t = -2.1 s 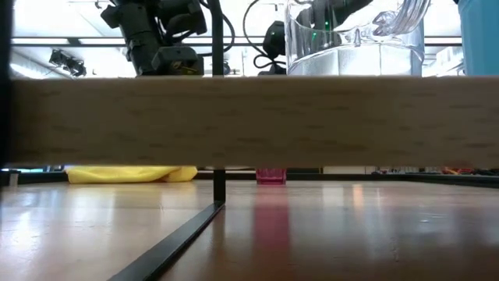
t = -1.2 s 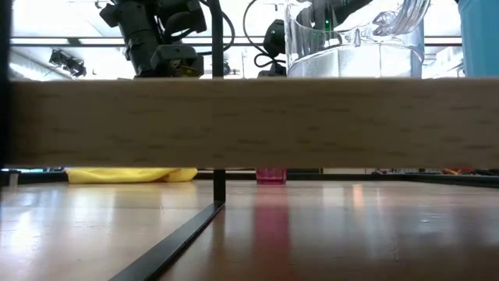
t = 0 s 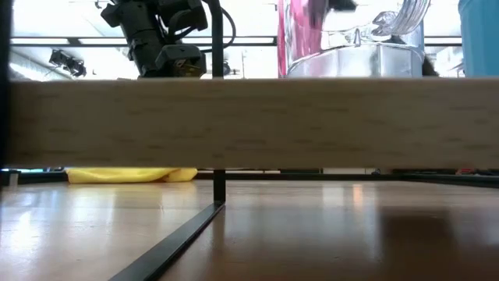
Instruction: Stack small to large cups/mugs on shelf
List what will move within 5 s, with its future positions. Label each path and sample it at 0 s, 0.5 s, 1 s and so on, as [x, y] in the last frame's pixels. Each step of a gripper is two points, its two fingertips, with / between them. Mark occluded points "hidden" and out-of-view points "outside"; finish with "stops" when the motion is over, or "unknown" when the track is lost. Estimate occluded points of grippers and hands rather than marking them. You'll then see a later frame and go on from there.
robot's right gripper: [310, 33]/[311, 34] outside outside outside outside outside outside outside outside outside outside

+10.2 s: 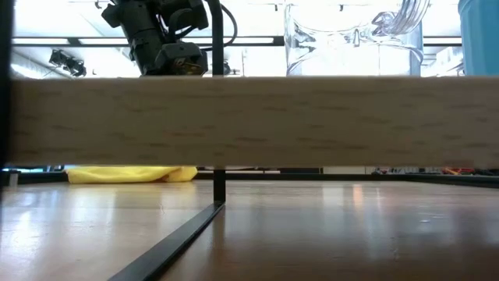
robot's left gripper: [186, 131]/[187, 130] [186, 131]/[187, 130] [201, 123]/[203, 122] [205, 121]/[206, 120] [205, 121]/[205, 120] [246, 55]/[246, 54] outside outside outside outside [356, 67]/[358, 64]

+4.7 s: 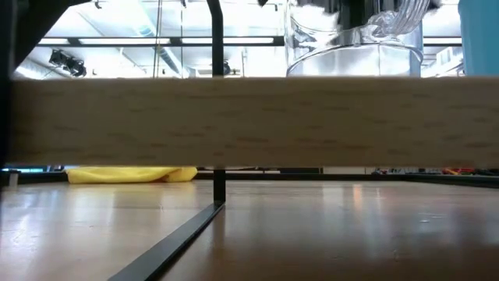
robot's left gripper: outside [321, 86]/[322, 84] [306, 97]/[307, 95] [304, 99]/[306, 97] [299, 36]/[299, 34] outside outside outside outside outside outside

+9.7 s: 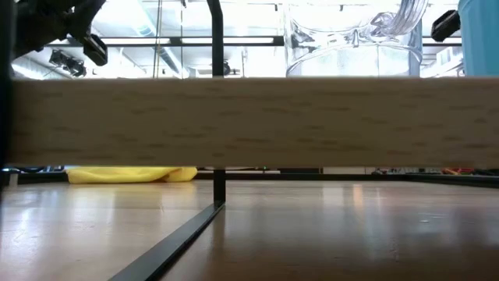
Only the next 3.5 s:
robot's left gripper: outside [130, 71]/[129, 69] [133, 77]/[131, 76] stops
robot's right gripper: outside [439, 27]/[437, 29] [431, 42]/[429, 43] stops

